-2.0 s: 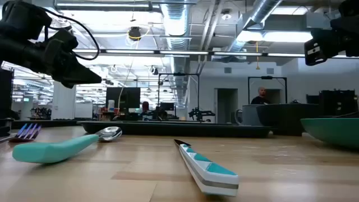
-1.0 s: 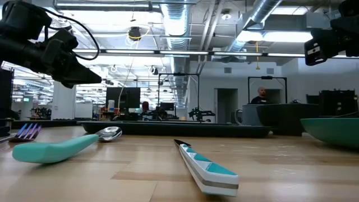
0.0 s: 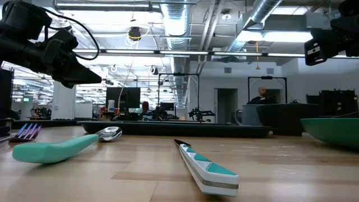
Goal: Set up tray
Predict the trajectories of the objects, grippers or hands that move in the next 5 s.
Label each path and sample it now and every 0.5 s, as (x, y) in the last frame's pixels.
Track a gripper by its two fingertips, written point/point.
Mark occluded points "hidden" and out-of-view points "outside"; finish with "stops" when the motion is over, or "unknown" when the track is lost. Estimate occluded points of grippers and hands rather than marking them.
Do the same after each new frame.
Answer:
robot's right gripper: (330, 27)/(313, 35) (330, 27)/(313, 35) outside outside (277, 11)/(278, 20) (242, 38)/(249, 38) (241, 73)/(247, 71) (248, 106)/(253, 104) (241, 94)/(246, 92) (243, 102)/(248, 101) (244, 113)/(248, 111)

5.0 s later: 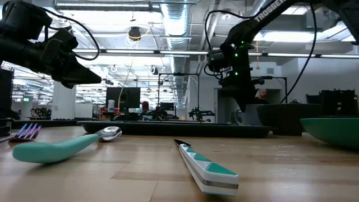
grey mug: (252, 117) (254, 113) (244, 94) (225, 101) (225, 109) (224, 114) stops
robot's right gripper: (244, 113)/(248, 111) (247, 108)/(247, 108) (236, 85)/(236, 85) (218, 92)/(218, 92) (215, 97)/(215, 97) (214, 107)/(214, 107) (215, 107)/(217, 107) (215, 89)/(217, 89) (247, 40)/(249, 41) (295, 4)/(299, 6) outside

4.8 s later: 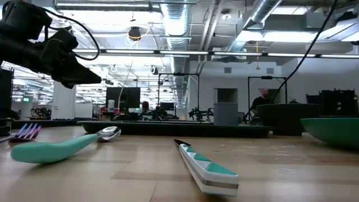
green plate: (338, 132) (338, 132) (336, 133) (334, 133) (308, 122) (267, 103) (225, 85) (214, 95) (212, 109) (209, 111) (212, 117)
robot's right gripper: outside (347, 29)/(357, 41) outside outside outside (283, 57)/(283, 57) (231, 56)/(231, 56) (200, 85)/(200, 85) (194, 96)/(194, 96) (190, 99)/(190, 99) (193, 111)/(194, 111)

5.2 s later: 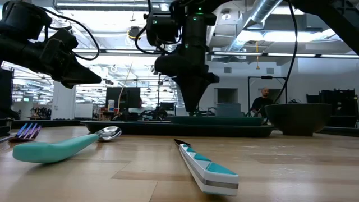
dark green bowl: (298, 119) (298, 119) (298, 119) (298, 119) (298, 119) (298, 119) (298, 119) (298, 119) (298, 119) (302, 119) (307, 116)
robot's right gripper: (190, 111)/(192, 111) (166, 90)/(172, 93) (167, 47)/(172, 52) (204, 42)/(207, 43) (246, 36)/(251, 39) (281, 61)/(286, 62) (280, 84)/(283, 82) (278, 96)/(281, 94) (292, 101)/(296, 99) (298, 112)/(300, 111) (298, 113)/(299, 113)

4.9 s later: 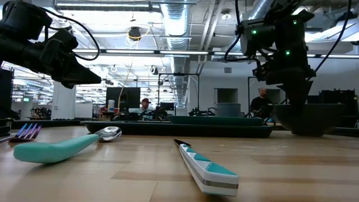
dark green bowl: (309, 119) (300, 103) (260, 70) (234, 79) (220, 102) (215, 107) (213, 108) stops
robot's right gripper: (298, 113)/(299, 113) (284, 95)/(284, 95) (251, 46)/(251, 46) (243, 69)/(243, 69) (225, 99)/(225, 99) (221, 101)/(220, 101) (216, 101)/(216, 100) (216, 89)/(215, 89) (193, 1)/(193, 12) outside outside

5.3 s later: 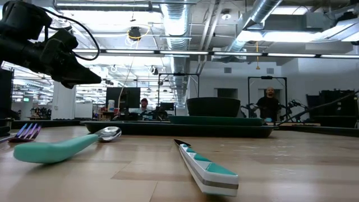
robot's left gripper: (101, 81)/(100, 79) (101, 81)/(100, 79) (101, 81)/(100, 79) (100, 79)/(100, 75) (99, 68)/(99, 64) (53, 82)/(54, 78) outside outside outside outside outside
robot's right gripper: outside outside outside outside outside/(263, 1) (256, 8)/(255, 17) (256, 11)/(256, 20) stops

